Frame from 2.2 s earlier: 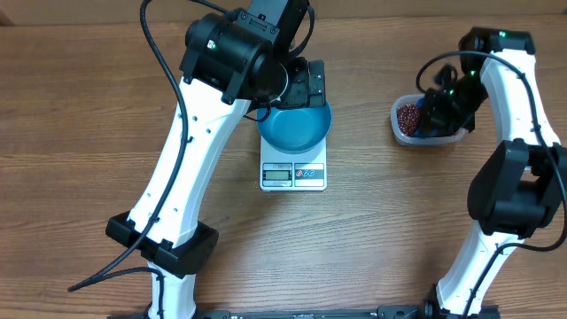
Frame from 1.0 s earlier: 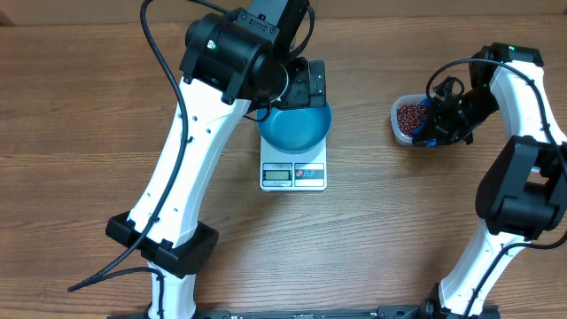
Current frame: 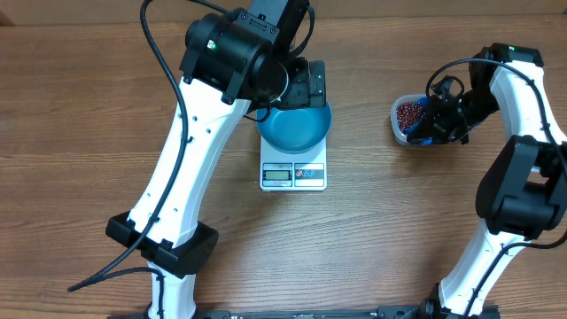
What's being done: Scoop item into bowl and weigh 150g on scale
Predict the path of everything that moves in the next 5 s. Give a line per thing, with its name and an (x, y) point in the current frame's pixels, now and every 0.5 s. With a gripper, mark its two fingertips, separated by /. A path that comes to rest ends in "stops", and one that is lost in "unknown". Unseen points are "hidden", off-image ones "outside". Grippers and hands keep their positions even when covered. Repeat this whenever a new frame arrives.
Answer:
blue measuring scoop: (421, 121) (423, 120) (425, 119) (427, 119) (430, 117) (437, 115) (437, 111) (439, 105) (439, 100) (439, 97) (451, 83)
robot's left gripper: (265, 102)/(318, 95) (265, 102)/(318, 95) (265, 103)/(319, 96) (265, 103)/(319, 96) (268, 104)/(321, 96) (268, 104)/(321, 96) (268, 104)/(321, 96) (268, 104)/(321, 97) (269, 100)/(322, 95) (271, 95)/(323, 99) (282, 99)/(332, 114)
robot's right gripper: (411, 141)/(411, 141) (412, 141)/(412, 141) (421, 139)/(421, 139) (418, 139)/(418, 139) (424, 138)/(424, 139) (431, 136)/(431, 136) (431, 133)/(431, 133) (433, 127)/(433, 127) (433, 122)/(433, 122) (433, 119)/(433, 119) (442, 110)/(442, 110)

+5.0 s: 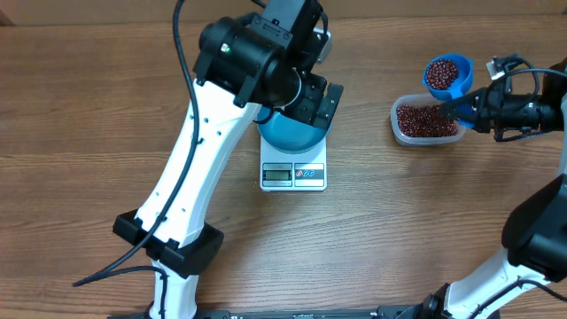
robot's left gripper: (282, 99)/(332, 114) (304, 114)/(346, 135) (329, 129)/(330, 129) (329, 130)/(330, 130) (321, 144)/(321, 144) (303, 166)/(303, 166) (299, 172)/(299, 172) (310, 165)/(310, 165) (306, 177)/(306, 177) (306, 176)/(306, 176) (301, 173)/(301, 173)

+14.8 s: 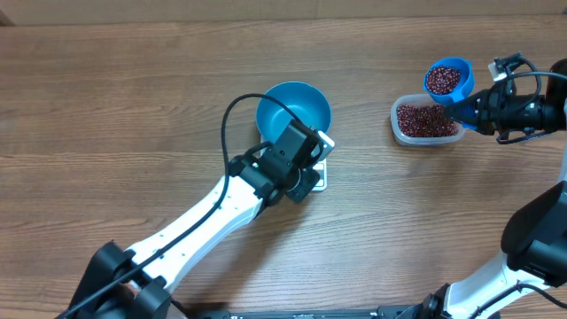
robot's left gripper: (300, 171)/(300, 171) (296, 166)/(296, 166) (272, 159)/(307, 190) (257, 158)/(294, 190) (245, 159)/(280, 197) (240, 155)/(273, 194) (239, 150)/(273, 188) (243, 149)/(275, 185) stops

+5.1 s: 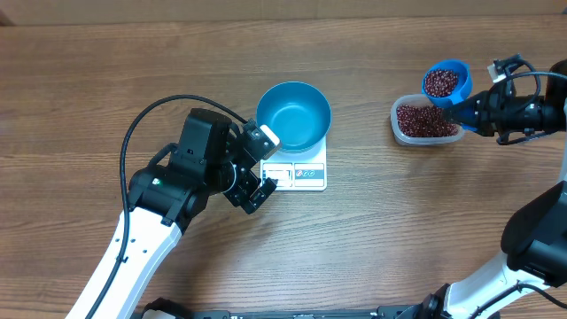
blue measuring scoop: (450, 90) (441, 91) (393, 94) (342, 105) (312, 111) (304, 114) (299, 118) (300, 116) (303, 111) (300, 109) (297, 108)
robot's right gripper: (445, 115)/(445, 115) (439, 115)/(439, 115) (392, 120)/(392, 120) (342, 132)/(342, 132) (315, 141)/(315, 141) (312, 130)/(312, 130) (308, 131)/(308, 131) (308, 125)/(308, 125) (308, 121)/(309, 121) (311, 119)/(311, 119) (301, 122)/(301, 122)

